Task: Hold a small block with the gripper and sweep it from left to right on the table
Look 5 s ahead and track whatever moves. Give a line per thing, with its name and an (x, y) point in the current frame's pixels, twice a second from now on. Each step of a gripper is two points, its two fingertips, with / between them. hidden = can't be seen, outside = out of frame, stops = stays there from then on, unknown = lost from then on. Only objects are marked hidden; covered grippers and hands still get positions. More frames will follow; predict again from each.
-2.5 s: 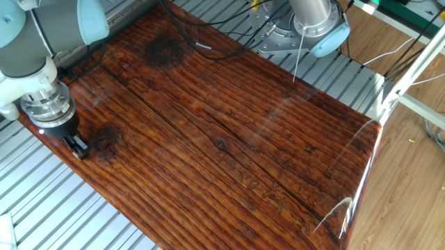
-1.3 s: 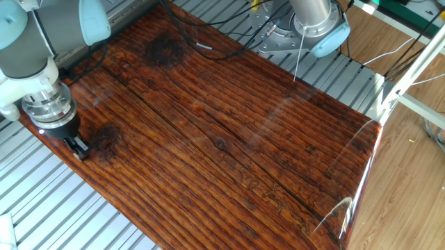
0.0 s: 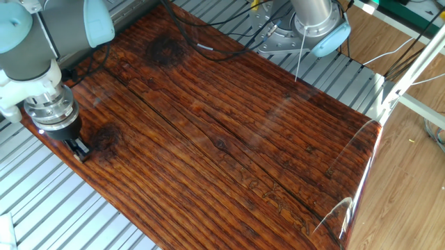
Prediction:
gripper: (84, 158)/(83, 157) (84, 158)/(84, 158) (84, 159)/(84, 159) (86, 159)/(85, 159) (87, 159)/(86, 159) (88, 161)/(88, 160) (89, 161)/(89, 160) (90, 161)/(90, 161) stops

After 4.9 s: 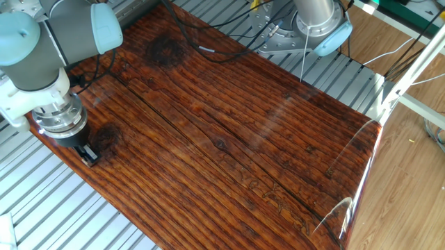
small wooden block: (87, 162) (87, 162) (88, 162) (89, 163) (89, 164) (90, 165) (91, 165) (92, 166) stops
gripper: (92, 162)/(92, 162) (92, 163)/(92, 162) (92, 163)/(92, 163) (93, 163)/(93, 163) (93, 165)/(93, 164) (94, 165)/(94, 165) (95, 166)/(95, 166) (96, 167)/(96, 167) stops

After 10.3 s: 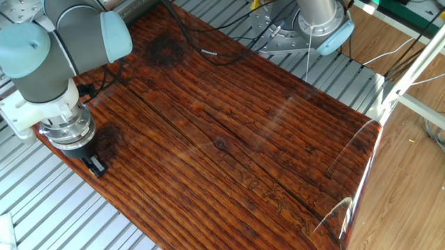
small wooden block: (95, 171) (95, 171) (96, 171) (96, 172) (96, 172) (97, 173) (97, 173) (97, 173) (98, 175) (100, 180) (103, 182)
gripper: (98, 172)/(98, 172) (99, 173)/(98, 172) (99, 173)/(99, 173) (100, 173)/(99, 173) (101, 174)/(100, 174) (101, 175)/(101, 175) (102, 175)/(102, 175) (102, 177)/(102, 176) (103, 177)/(103, 177) (104, 180)/(104, 180) (106, 182)/(106, 181)

